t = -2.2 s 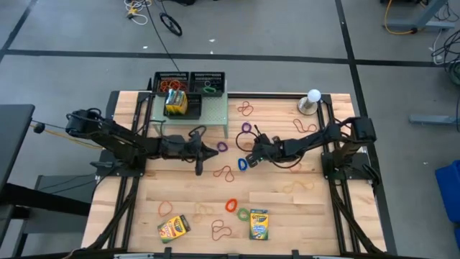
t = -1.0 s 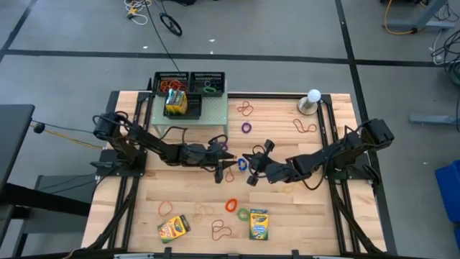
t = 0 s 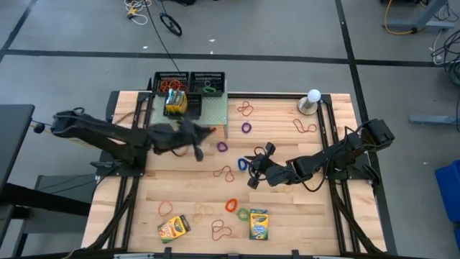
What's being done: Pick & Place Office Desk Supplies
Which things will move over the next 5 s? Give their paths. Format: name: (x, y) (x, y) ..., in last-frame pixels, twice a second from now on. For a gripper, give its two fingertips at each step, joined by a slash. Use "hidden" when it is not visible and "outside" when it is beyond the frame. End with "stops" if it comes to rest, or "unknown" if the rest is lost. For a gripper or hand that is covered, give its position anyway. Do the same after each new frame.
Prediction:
red rubber band: (213, 129) (173, 73) (169, 73) (171, 83) stops
robot's left gripper: (215, 126)/(215, 127) (173, 66)/(173, 66) (165, 67)/(166, 68) (163, 75)/(164, 76) (155, 72)/(160, 76) (171, 104)/(171, 104) (193, 137)/(193, 138) (212, 164)/(212, 165) (227, 167)/(227, 168) (232, 158)/(234, 162) (226, 147)/(230, 154)
robot's right gripper: (243, 159)/(244, 156) (244, 159)/(244, 159) (244, 159)/(244, 159) (244, 159)/(244, 159) (243, 160)/(243, 160) (243, 159)/(243, 159) (243, 160)/(243, 160) (248, 164)/(248, 164) (259, 161)/(259, 160) (267, 149)/(267, 149) (270, 148)/(270, 148)

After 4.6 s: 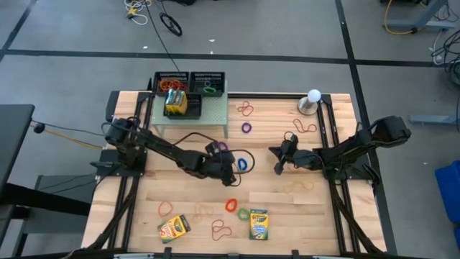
red rubber band: (224, 173) (224, 173) (224, 173) (224, 173) (224, 173) (225, 172) (226, 172) (226, 172) (226, 172) (225, 168) (226, 145)
purple hair tie: (222, 147) hidden hidden (217, 150) (215, 151) (215, 152) hidden hidden hidden (220, 166) (225, 142)
robot's left gripper: (230, 155)/(233, 160) (224, 145)/(229, 152) (225, 149)/(227, 151) (224, 167)/(224, 170) (224, 166)/(225, 173) (225, 169)/(225, 169) (224, 160)/(225, 162) (223, 155)/(225, 163) (222, 161)/(222, 166) (221, 162)/(221, 163) (225, 137)/(225, 138)

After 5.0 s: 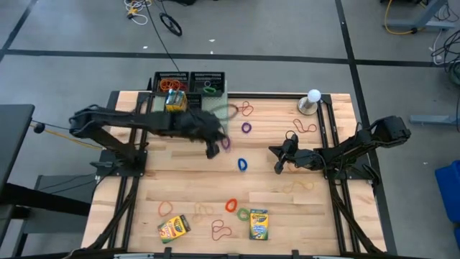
red rubber band: (226, 145) (221, 160) (217, 180) (215, 180) (214, 178) (214, 176) (214, 166) hidden (213, 156) (213, 163) (216, 161)
purple hair tie: (225, 142) (218, 161) (210, 182) (207, 180) (206, 180) (207, 177) (212, 163) (214, 150) (211, 150) (213, 159) (214, 157)
robot's left gripper: (225, 137)/(225, 138) (221, 159)/(221, 160) (209, 177)/(209, 179) (208, 172)/(208, 177) (205, 172)/(204, 177) (206, 170)/(206, 171) (214, 155)/(214, 156) (215, 145)/(215, 146) (211, 144)/(211, 144) (212, 152)/(212, 153) (212, 151)/(212, 151)

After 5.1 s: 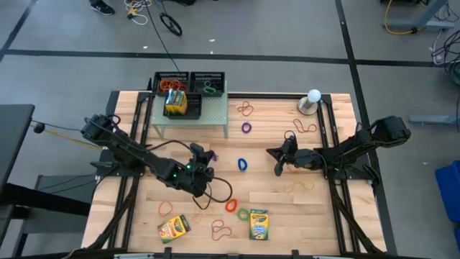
red rubber band: (216, 160) (228, 168) (230, 169) (231, 165) (225, 169) (227, 172) stops
purple hair tie: (214, 157) (225, 164) (226, 168) (225, 166) (223, 140) (214, 108) (208, 87) stops
robot's left gripper: (213, 152)/(214, 152) (225, 160)/(225, 161) (226, 162)/(226, 162) (224, 164)/(224, 165) (220, 132)/(220, 133) (212, 101)/(212, 102) (203, 77)/(204, 78) (203, 74)/(204, 76) (200, 73)/(205, 79) (217, 118)/(217, 119) (222, 161)/(222, 162)
robot's right gripper: (266, 150)/(267, 150) (238, 165)/(240, 159) (228, 168)/(228, 164) (237, 155)/(237, 154) (227, 164)/(227, 163) (227, 170)/(230, 161) (228, 170)/(230, 162) (227, 171)/(230, 161) (228, 170)/(230, 162) (243, 162)/(243, 162) (252, 158)/(252, 158)

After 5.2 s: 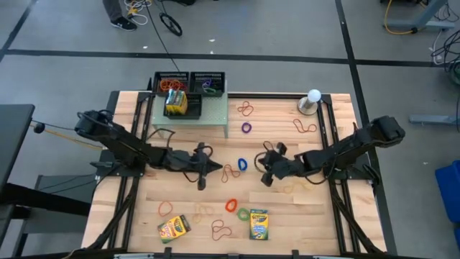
red rubber band: (231, 173) (231, 173) (231, 173) (231, 173) (230, 173) (228, 171) (223, 158) (207, 114) (189, 97) (175, 83) (174, 84)
robot's left gripper: (222, 167)/(222, 167) (231, 176)/(231, 176) (234, 181)/(234, 181) (234, 178)/(235, 183) (227, 165)/(229, 174) (226, 171)/(226, 171) (222, 156)/(222, 156) (200, 91)/(200, 91) (171, 57)/(171, 57) (168, 63)/(168, 64) (160, 60)/(165, 64)
robot's right gripper: (258, 161)/(258, 160) (265, 190)/(267, 185) (259, 212)/(261, 205) (259, 208)/(261, 200) (256, 198)/(258, 191) (255, 194)/(256, 186) (252, 190)/(254, 182) (248, 189)/(250, 182) stops

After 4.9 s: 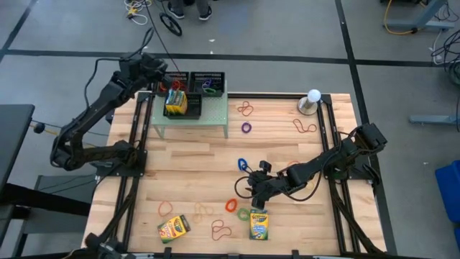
yellow crayon box: (172, 101) (172, 101) (172, 101) (175, 102) (185, 104) (185, 105) hidden hidden hidden hidden hidden
yellow crayon box: (180, 102) (180, 102) (180, 102) (184, 103) (196, 105) (197, 105) hidden hidden hidden hidden hidden
robot's left gripper: (162, 62)/(167, 65) (155, 67)/(162, 72) (156, 79)/(160, 82) (189, 119)/(189, 120) (199, 121)/(199, 122) (199, 118)/(200, 119) (201, 104)/(203, 110) (201, 95)/(207, 106) (196, 97)/(198, 100) (188, 93)/(188, 93) (165, 103)/(168, 106)
robot's right gripper: (246, 189)/(248, 181) (246, 189)/(247, 181) (246, 182)/(247, 176) (243, 173)/(243, 172) (243, 172)/(243, 171) (243, 171)/(243, 171) (242, 171)/(242, 170) (242, 171)/(242, 171) stops

